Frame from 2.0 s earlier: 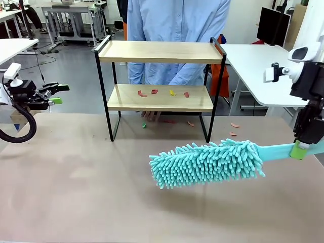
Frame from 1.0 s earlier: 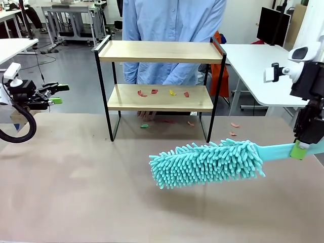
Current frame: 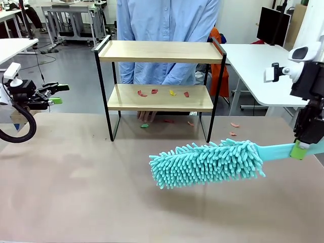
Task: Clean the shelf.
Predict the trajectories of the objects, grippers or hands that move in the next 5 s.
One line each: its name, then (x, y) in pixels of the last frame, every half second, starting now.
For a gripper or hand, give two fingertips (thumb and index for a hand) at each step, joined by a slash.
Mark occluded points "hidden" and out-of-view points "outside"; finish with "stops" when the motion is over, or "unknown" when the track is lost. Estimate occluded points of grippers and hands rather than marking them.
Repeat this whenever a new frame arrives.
turquoise microfiber duster: (228, 161) (195, 151) (162, 142) (146, 139) (147, 141) (140, 139) (133, 137) (125, 130) (124, 139) (125, 139) (145, 139)
robot's right gripper: (294, 156)/(295, 158) (272, 153)/(272, 154) (189, 147)/(185, 147) (170, 147)/(166, 147) (166, 147)/(162, 146) (133, 156)/(128, 155) (126, 154)/(123, 153) (117, 147)/(113, 146) (113, 159)/(110, 159) (114, 159)/(111, 158) (143, 160)/(140, 159)

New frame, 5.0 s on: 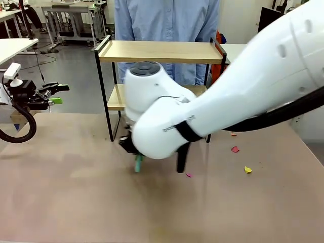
turquoise microfiber duster: (145, 139) (182, 139) (198, 139) (199, 137) (201, 132) (199, 131) (223, 148) (235, 160) (240, 167) stops
robot's right gripper: (143, 160)/(140, 159) (186, 162)/(183, 161) (204, 160)/(200, 159) (202, 161)/(199, 161) (214, 149)/(211, 149) (225, 145)/(222, 145) (269, 158)/(268, 160) (308, 171)/(308, 173) stops

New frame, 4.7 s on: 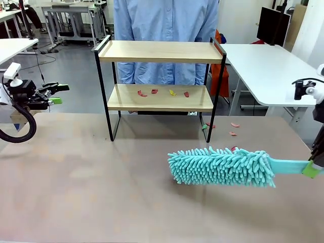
turquoise microfiber duster: (240, 167) (240, 167) (240, 167) (240, 167) (240, 167) (240, 167) (240, 167) (240, 167) (221, 151) (179, 119) (152, 103)
hand on the left: (135, 108)/(131, 112) (136, 109)/(132, 112) (137, 109)/(133, 113) (141, 111)/(136, 113) (143, 112)/(138, 114) (142, 112)/(137, 113) (138, 110)/(134, 112) (134, 108)/(130, 111) stops
robot's right gripper: (308, 173)/(307, 175) (308, 173)/(307, 175) (308, 173)/(307, 175) (308, 173)/(307, 175) (308, 173)/(307, 175) (308, 173)/(307, 175) (308, 173)/(307, 175) (308, 173)/(307, 175) (291, 165)/(290, 167) (214, 136)/(211, 136) (169, 123)/(165, 123)

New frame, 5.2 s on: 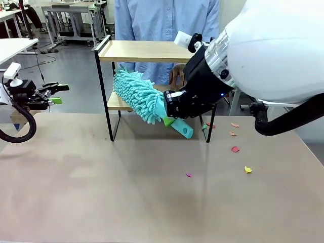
turquoise microfiber duster: (147, 102) (147, 98) (130, 84) (125, 89) (123, 95) (124, 96) (145, 94) (175, 96) (205, 98) (208, 98) (192, 95)
hand on the right: (169, 85)/(173, 89) (169, 77)/(172, 80) outside outside outside outside outside outside outside outside outside
robot's right gripper: (171, 124)/(168, 123) (163, 119)/(159, 119) (133, 102)/(129, 102) (117, 111)/(113, 110) (111, 118)/(107, 117) (112, 118)/(108, 118) (147, 115)/(143, 115) (188, 120)/(184, 119) (221, 124)/(217, 124) (218, 124)/(214, 124) (206, 111)/(202, 110)

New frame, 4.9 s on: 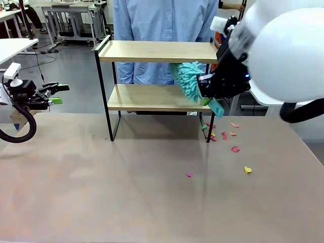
turquoise microfiber duster: (194, 85) (183, 137) (235, 162) (263, 180) (262, 180) (262, 180) (256, 164) (237, 144) (214, 124) (210, 120) (210, 121)
robot's left gripper: (62, 102)/(69, 89) (62, 102)/(69, 89) (62, 102)/(69, 89) (62, 102)/(69, 89) (62, 102)/(69, 89) (62, 102)/(69, 89) (70, 101)/(77, 87) (76, 110)/(82, 96) (85, 118)/(90, 104) (94, 122)/(99, 109) (107, 123)/(112, 110)
robot's right gripper: (207, 105)/(203, 105) (227, 149)/(224, 151) (305, 168)/(305, 170) outside outside outside outside (291, 134)/(293, 136) (272, 124)/(273, 126) (266, 120)/(268, 122) (267, 121)/(269, 124)

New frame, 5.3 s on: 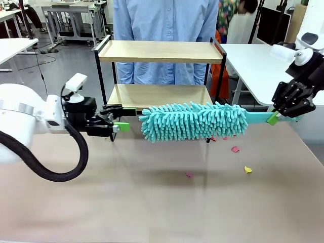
turquoise microfiber duster: (210, 121) (210, 121) (210, 121) (211, 122) (211, 122) (211, 123) (212, 123) (213, 124) (211, 120) (209, 112) (190, 43)
robot's left gripper: (130, 127)/(136, 113) (144, 133)/(149, 116) (162, 127)/(167, 110) (176, 124)/(177, 121) (176, 127)/(176, 127) (175, 128)/(176, 125) (175, 128)/(176, 125) (175, 129)/(176, 126) (175, 129)/(176, 126) (171, 114)/(172, 111) (140, 35)/(139, 33)
robot's right gripper: (267, 122)/(269, 124) (267, 122)/(269, 124) (267, 122)/(269, 124) (267, 122)/(269, 124) (267, 122)/(269, 124) (267, 122)/(269, 124) (267, 111)/(278, 124) (296, 71)/(306, 83) outside (322, 57)/outside outside

